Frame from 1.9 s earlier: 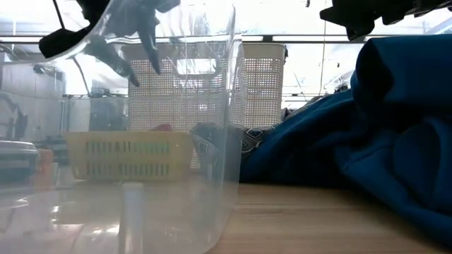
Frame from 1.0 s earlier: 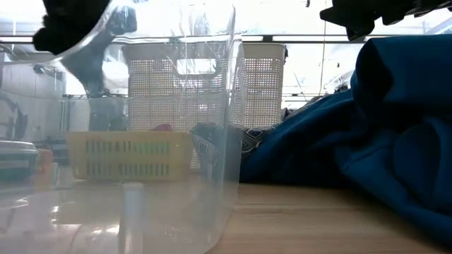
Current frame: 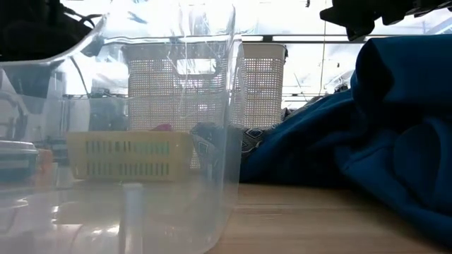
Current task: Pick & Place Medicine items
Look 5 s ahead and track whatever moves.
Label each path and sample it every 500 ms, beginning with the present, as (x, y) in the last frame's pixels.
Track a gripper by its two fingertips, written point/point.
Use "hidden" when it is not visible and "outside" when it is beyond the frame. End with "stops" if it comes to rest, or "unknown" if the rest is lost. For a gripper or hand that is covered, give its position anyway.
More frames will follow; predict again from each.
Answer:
robot's left gripper: (36, 106)/(39, 108) (36, 91)/(37, 92) (10, 105)/(13, 105) (40, 117)/(40, 117) (33, 131)/(33, 131) (38, 131)/(37, 131) (41, 132)/(40, 131) (37, 136)/(36, 136) (34, 142)/(33, 145) (48, 131)/(54, 133) (38, 127)/(53, 128)

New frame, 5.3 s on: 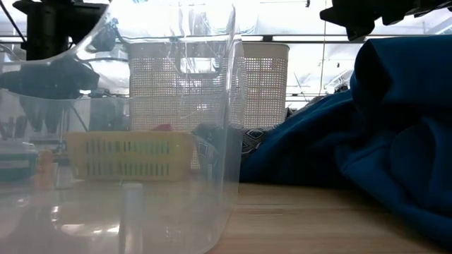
small orange pill bottle with white cap: (39, 168) (39, 168) (39, 168) (39, 168) (39, 168) (38, 168) (31, 166) (26, 164) (28, 151) (37, 120) (48, 84)
robot's left gripper: (39, 127)/(54, 128) (43, 126)/(57, 127) (44, 128)/(60, 127) (46, 129)/(56, 126) (41, 140)/(48, 137) (38, 149)/(44, 145) (26, 160)/(32, 156) (22, 160)/(29, 157) (30, 155)/(37, 152) (45, 126)/(55, 121) (56, 93)/(68, 84)

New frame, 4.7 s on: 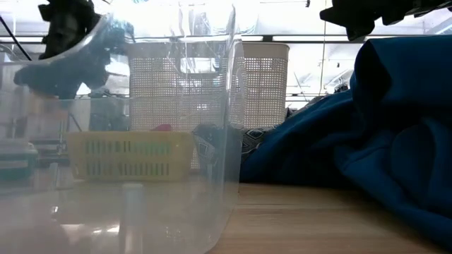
small orange pill bottle with white cap: (41, 104) (52, 71) (31, 43) (20, 33) (26, 10) (29, 14) (35, 57) (38, 109) (42, 153) (58, 162) (64, 162)
robot's left gripper: (48, 111)/(61, 105) (65, 81)/(75, 70) (52, 57)/(59, 39) (50, 48)/(56, 24) (70, 19)/outside (72, 28)/outside (85, 56)/(59, 23) (83, 118)/(51, 105) (91, 136)/(61, 130) (94, 136)/(58, 129) (111, 41)/(86, 1)

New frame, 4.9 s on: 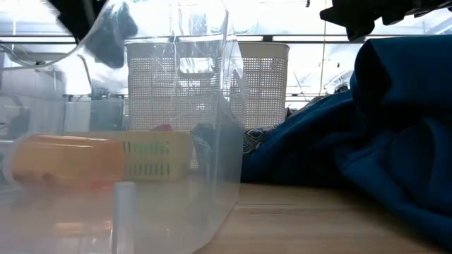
robot's left gripper: (111, 64)/(82, 32) (44, 15)/outside outside outside outside outside outside outside outside outside outside

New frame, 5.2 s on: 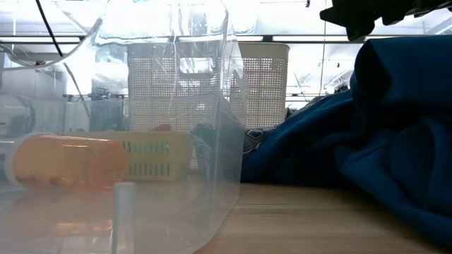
large orange pill bottle with white cap: hidden hidden hidden hidden (18, 0) (48, 1) (55, 4) (61, 12) (48, 82) (34, 150) (35, 166)
clear plastic bin: (114, 146) (114, 146) (114, 146) (114, 146) (114, 146) (114, 146) (114, 146) (114, 146) (115, 146) (117, 148) (125, 151)
robot's left gripper: outside outside outside outside (31, 22)/outside (89, 18)/outside (104, 24)/outside (112, 32)/outside (102, 94)/(57, 61) (89, 139)/(45, 117) (94, 141)/(38, 112)

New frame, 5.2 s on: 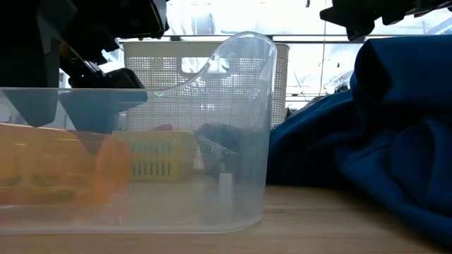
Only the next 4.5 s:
robot's left gripper: (94, 141)/(39, 112) (102, 57)/outside outside outside outside outside outside outside outside outside

